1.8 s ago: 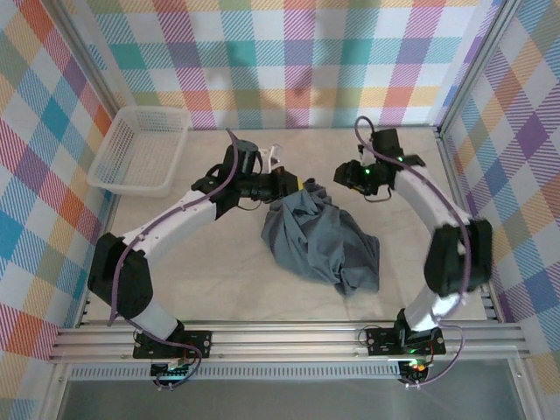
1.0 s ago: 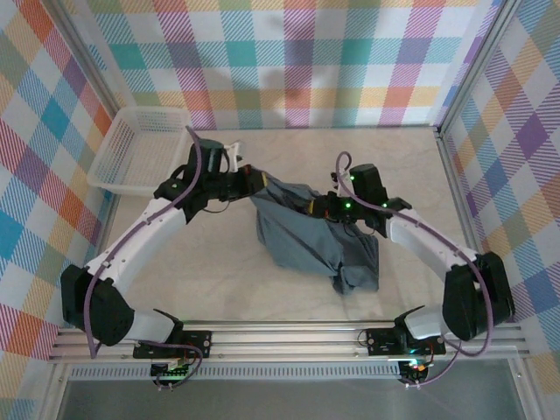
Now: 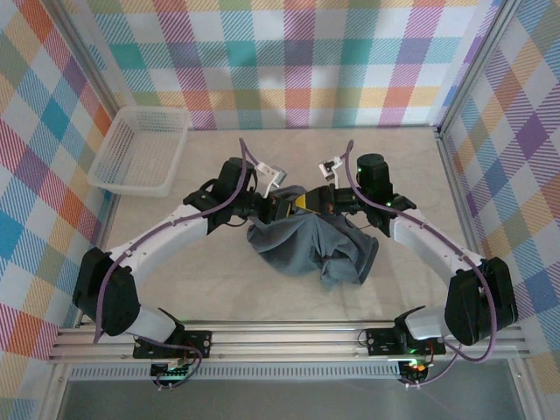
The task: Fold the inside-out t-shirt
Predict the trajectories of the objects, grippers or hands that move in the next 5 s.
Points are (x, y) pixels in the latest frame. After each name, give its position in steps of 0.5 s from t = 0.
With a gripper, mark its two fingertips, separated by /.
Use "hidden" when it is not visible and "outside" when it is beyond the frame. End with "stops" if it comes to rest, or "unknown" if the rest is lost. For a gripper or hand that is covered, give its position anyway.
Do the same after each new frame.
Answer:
robot's left gripper: (288, 206)/(290, 207) (286, 180)/(287, 180) (292, 189)/(292, 189) (271, 196)/(271, 196) (255, 212)/(266, 214) (277, 219)/(291, 225) (289, 212)/(289, 212) (294, 183)/(294, 183) (296, 177)/(296, 177) (285, 161)/(287, 159) (254, 183)/(261, 181)
robot's right gripper: (297, 203)/(298, 203) (328, 217)/(336, 219) (307, 208)/(324, 194) (303, 217)/(303, 216) (305, 207)/(305, 207) (301, 202)/(301, 202) (302, 201)/(302, 201) (302, 194)/(305, 192) (300, 209)/(311, 200) (291, 202)/(291, 201) (293, 202)/(293, 202)

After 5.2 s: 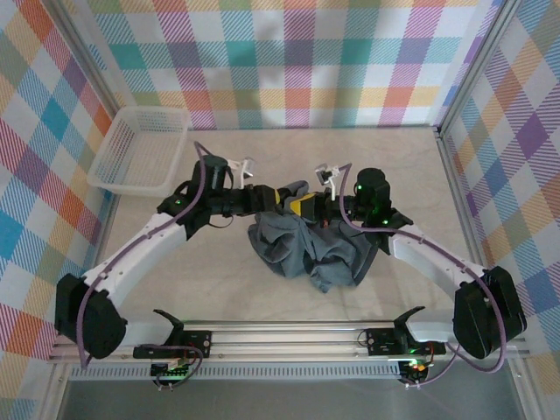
robot's left gripper: (269, 200)/(278, 198) (274, 197)/(280, 196) (273, 192)/(273, 192) (276, 178)/(276, 178) (278, 180)/(278, 180) (257, 179)/(257, 179) (249, 197)/(256, 195) (264, 211)/(270, 204) (266, 201)/(266, 200) (270, 217)/(270, 216) (276, 217)/(276, 217)
robot's right gripper: (292, 205)/(292, 205) (292, 209)/(292, 209) (298, 208)/(298, 207) (305, 220)/(315, 211) (284, 198)/(294, 189) (284, 193)/(284, 193) (293, 194)/(293, 194) (289, 197)/(289, 197) (306, 196)/(306, 196) (318, 229)/(325, 227) (310, 248)/(321, 251)

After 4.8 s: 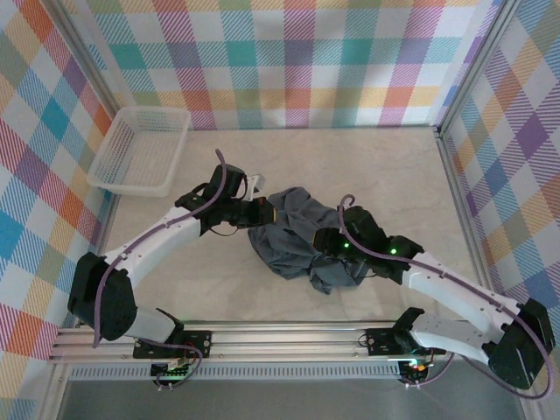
robot's left gripper: (275, 218)/(275, 217) (276, 219)/(276, 219) (276, 221)/(276, 221) (276, 220)/(276, 220) (284, 211)/(284, 211) (257, 193)/(257, 193) (245, 182)/(246, 181) (295, 216)/(305, 224) (303, 225)/(303, 226) (290, 195)/(290, 195) (299, 195)/(299, 195)
robot's right gripper: (316, 239)/(326, 241) (298, 241)/(311, 244) (311, 239)/(325, 239) (318, 234)/(318, 234) (319, 213)/(319, 213) (325, 225)/(325, 225) (326, 224)/(326, 224) (317, 221)/(317, 221) (316, 221)/(316, 221) (326, 241)/(328, 241) (338, 231)/(344, 231)

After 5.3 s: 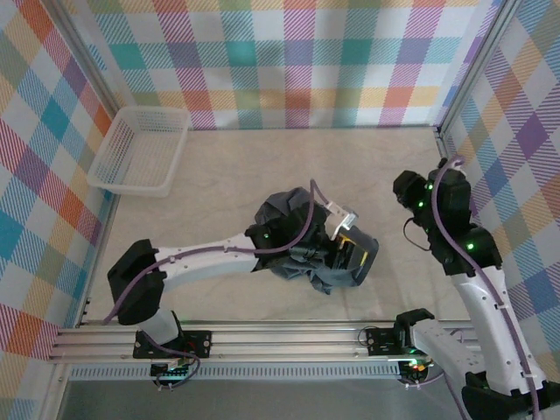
grey-blue t-shirt: (311, 240) (315, 247) (315, 247) (303, 215) (278, 209) (276, 213) (277, 214) (279, 213) (277, 216) (277, 219) (275, 221)
robot's left gripper: (353, 243)/(364, 251) (249, 178)/(266, 174) (264, 209)/(267, 208) (261, 144)/(261, 144) (310, 197)/(311, 197) (270, 181)/(283, 182) (274, 204)/(279, 203) (246, 207)/(246, 207) (245, 239)/(245, 239) (245, 226)/(245, 226) (242, 222)/(242, 222)
robot's right gripper: (401, 176)/(410, 184) (321, 198)/(337, 203) (294, 220)/(301, 221) (294, 179)/(294, 179) (353, 172)/(366, 178) (321, 193)/(335, 198) (292, 203)/(298, 204) (315, 198)/(315, 198) (283, 208)/(296, 204) (271, 228)/(284, 217) (274, 219)/(274, 219)

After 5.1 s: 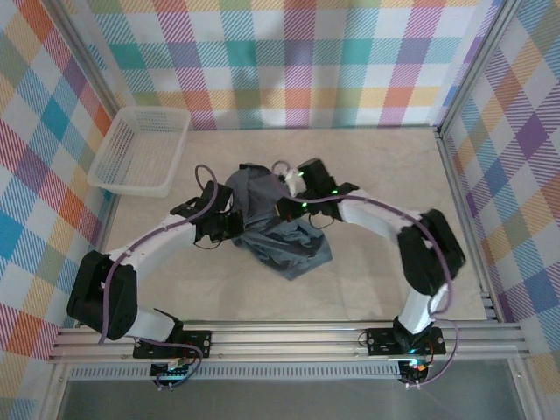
robot's left gripper: (239, 229)/(239, 228) (243, 206)/(257, 210) (257, 201)/(270, 210) (269, 208)/(269, 209) (271, 217)/(272, 216) (275, 207)/(276, 207) (267, 204)/(268, 204) (250, 209)/(251, 208) (255, 216)/(256, 216) stops
robot's right gripper: (277, 209)/(277, 209) (274, 206)/(274, 206) (267, 203)/(267, 203) (273, 199)/(275, 199) (295, 217)/(303, 215) (270, 223)/(284, 222) (276, 215)/(276, 215) (299, 231)/(299, 231) (290, 259)/(298, 255) (274, 224)/(286, 218) (276, 220)/(277, 220)

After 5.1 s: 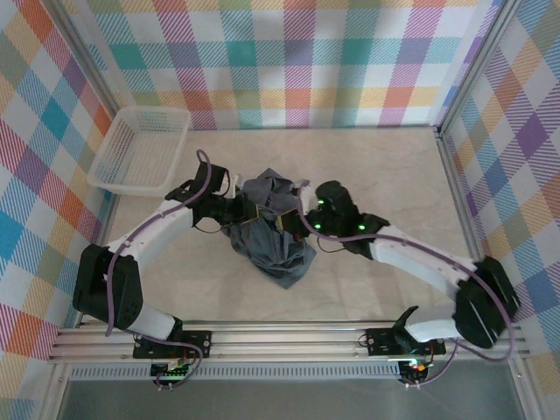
robot's left gripper: (255, 215)/(257, 215) (249, 206)/(260, 206) (275, 218)/(289, 231) (260, 203)/(278, 210) (267, 206)/(268, 206) (262, 209)/(275, 216) (271, 220)/(285, 224) (281, 223)/(285, 224) (274, 205)/(274, 205) (279, 209)/(279, 209) (278, 210)/(279, 210)
robot's right gripper: (280, 218)/(280, 218) (294, 215)/(294, 215) (291, 214)/(291, 214) (289, 213)/(289, 213) (313, 204)/(313, 204) (313, 207)/(313, 207) (305, 210)/(305, 210) (307, 207)/(307, 207) (328, 220)/(332, 220) (303, 223)/(318, 219) (299, 224)/(310, 216)

